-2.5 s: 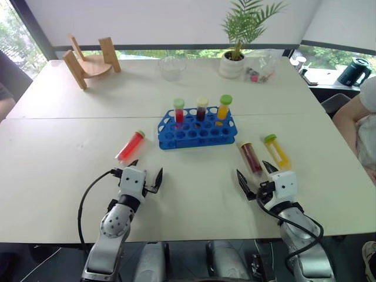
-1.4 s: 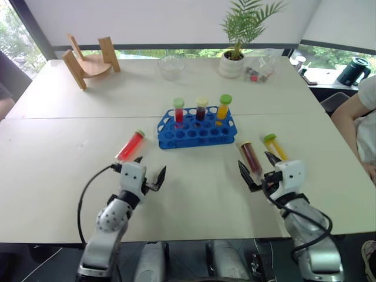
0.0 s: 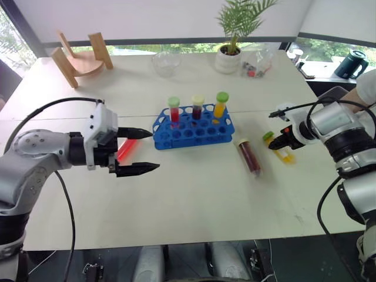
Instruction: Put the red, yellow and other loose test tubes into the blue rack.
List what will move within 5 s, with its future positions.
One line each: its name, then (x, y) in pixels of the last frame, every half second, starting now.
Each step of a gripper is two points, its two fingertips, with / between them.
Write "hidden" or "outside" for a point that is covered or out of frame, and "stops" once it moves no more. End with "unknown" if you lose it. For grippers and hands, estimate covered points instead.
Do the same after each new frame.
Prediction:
yellow test tube with green cap: (279, 149) (251, 107) (232, 103) (225, 111) (225, 116) (225, 123) stops
dark brown test tube with cream cap: (250, 157) (250, 157) (248, 156) (248, 157) (248, 157) (250, 157) (248, 157) (243, 159) (224, 146) (208, 126) (198, 116)
left gripper: (153, 135)/(160, 165) (151, 129)/(160, 159) (151, 126)/(161, 156) (151, 127)/(162, 156) (152, 127)/(163, 156) (156, 127)/(166, 157) (159, 129)/(170, 158) (157, 127)/(168, 157) (151, 123)/(163, 152) (149, 121)/(161, 149) (148, 119)/(160, 147)
right gripper: (269, 147)/(270, 144) (242, 101)/(253, 99) (226, 95)/(240, 93) (219, 105)/(232, 102) (216, 112)/(233, 106) (224, 135)/(239, 127) (237, 154)/(241, 149) (233, 159)/(239, 153) (215, 146)/(224, 137) (200, 123)/(211, 118) (190, 111)/(205, 107)

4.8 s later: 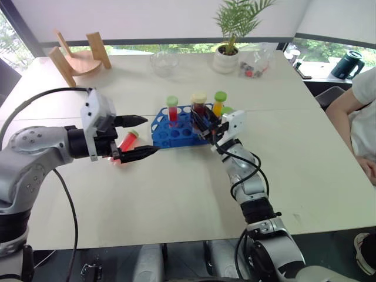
dark brown test tube with cream cap: (198, 113) (199, 118) (200, 123) (200, 125) (200, 125) (200, 125) (204, 125) stops
red test tube with green cap: (125, 147) (125, 147) (126, 147) (125, 147) (125, 147) (125, 145) (155, 123) (177, 110) (180, 113) (180, 118) (181, 123)
left gripper: (148, 120)/(160, 147) (147, 118)/(160, 144) (145, 115)/(160, 140) (141, 123)/(147, 135) (139, 134)/(139, 138) (135, 136)/(136, 141) (156, 112)/(162, 117) (173, 99)/(184, 105) (175, 103)/(186, 108) (174, 108)/(186, 116) (171, 114)/(185, 129)
right gripper: (190, 109)/(204, 106) (191, 119)/(207, 112) (192, 132)/(211, 119) (208, 150)/(220, 123) (220, 161)/(223, 125) (222, 159)/(224, 122) (222, 152)/(230, 118) (222, 149)/(234, 117) stops

